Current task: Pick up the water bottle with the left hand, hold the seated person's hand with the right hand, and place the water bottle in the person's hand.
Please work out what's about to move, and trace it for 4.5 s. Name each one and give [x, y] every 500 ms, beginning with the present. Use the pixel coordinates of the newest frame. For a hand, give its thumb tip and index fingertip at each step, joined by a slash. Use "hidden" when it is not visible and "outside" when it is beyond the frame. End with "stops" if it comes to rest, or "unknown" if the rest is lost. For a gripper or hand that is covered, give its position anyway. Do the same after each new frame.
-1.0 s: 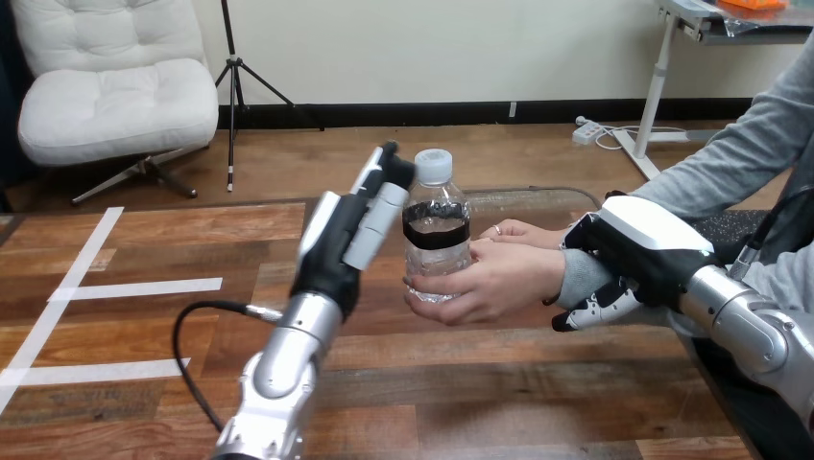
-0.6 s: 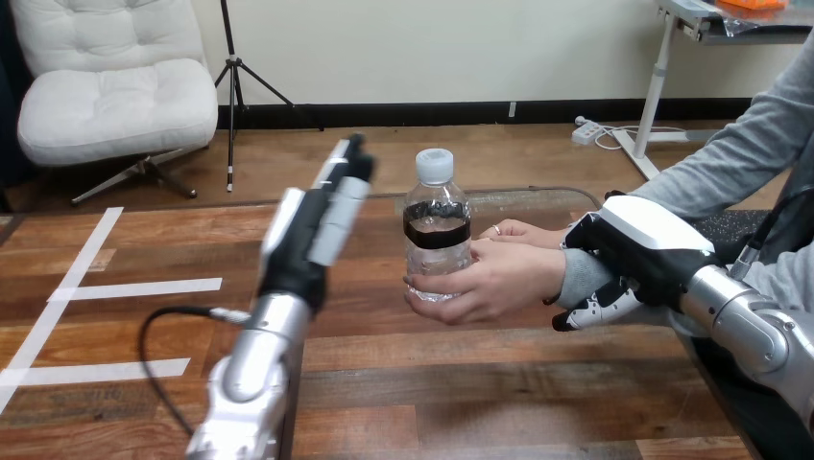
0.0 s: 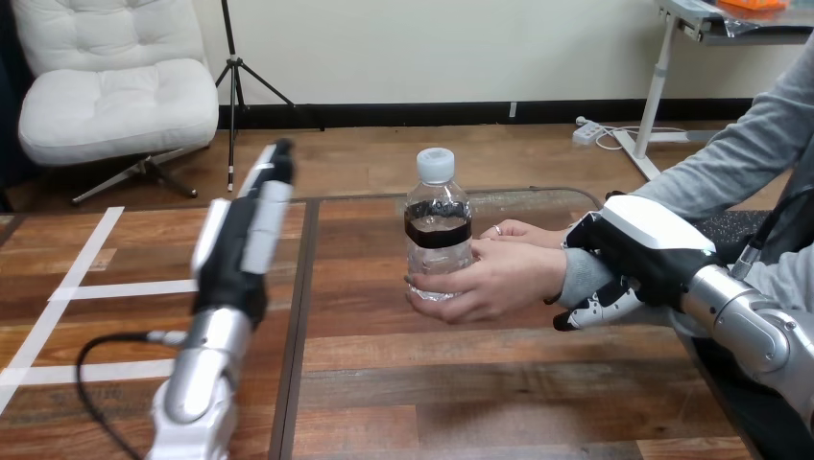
clear water bottle with black band: [438, 227] [443, 234] [448, 253] [456, 260] [458, 260] [461, 260] [471, 261] [486, 263] [495, 261] [452, 255]
left robot hand: [282, 164]/[282, 142] [244, 170]/[247, 150] [235, 177]/[238, 155] [232, 182]/[249, 163] [231, 191]/[255, 174] [229, 198]/[257, 178] [221, 209]/[256, 183] [218, 225]/[257, 196] [217, 257]/[255, 229] [219, 278]/[257, 251]
right robot hand: [558, 323]/[565, 245] [566, 328]/[570, 250] [556, 324]/[553, 259] [534, 305]/[537, 242] [525, 274]/[536, 219] [542, 218]/[543, 179] [583, 186]/[551, 150] [612, 174]/[544, 155] [634, 214]/[538, 189] [639, 252]/[547, 223]
person's left hand: [464, 247]/[408, 278] [469, 252]/[413, 285] [472, 267]/[421, 299] [480, 276]/[428, 305] [482, 276]/[430, 305] [485, 276]/[433, 304] [492, 280]/[440, 304] [503, 288]/[452, 304] [507, 294]/[457, 301] [496, 292]/[456, 308]
person's right hand: [492, 238]/[480, 236] [493, 240]/[481, 239] [483, 244]/[480, 240] [488, 244]/[483, 239] [490, 244]/[485, 239] [492, 244]/[487, 238] [497, 243]/[490, 236] [506, 249]/[490, 237] [505, 263]/[459, 244] [476, 265]/[444, 232]

